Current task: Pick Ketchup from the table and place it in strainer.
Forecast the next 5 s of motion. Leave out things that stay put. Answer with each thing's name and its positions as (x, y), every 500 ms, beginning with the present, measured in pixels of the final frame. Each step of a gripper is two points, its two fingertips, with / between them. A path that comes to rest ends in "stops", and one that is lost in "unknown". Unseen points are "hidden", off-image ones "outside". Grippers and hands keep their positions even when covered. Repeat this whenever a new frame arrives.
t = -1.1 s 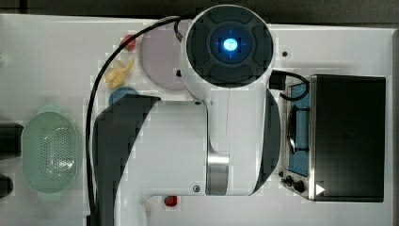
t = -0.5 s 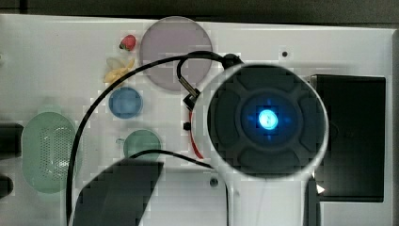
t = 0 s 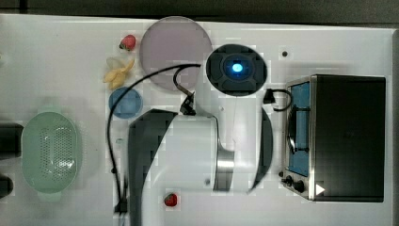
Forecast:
red ketchup bottle: hidden hidden hidden hidden hidden (203, 127) (163, 107) (109, 116) (52, 153) (59, 154) (57, 154)
gripper: (228, 139)/(196, 119) (221, 139)/(190, 136) (219, 125)/(190, 127) (213, 140)/(188, 143) (212, 138)/(193, 140) (215, 138)/(195, 141) (200, 115)/(172, 117) (99, 134)/(72, 135) (51, 168)/(23, 167) (62, 170)/(31, 164) (89, 154)/(56, 138)

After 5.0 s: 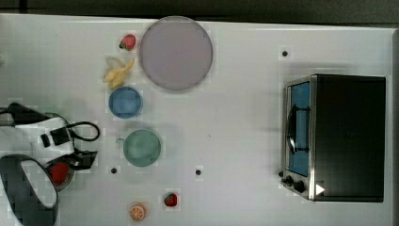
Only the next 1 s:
gripper: (86, 155)/(53, 141) (187, 129)/(158, 94) (252, 154)/(234, 115)

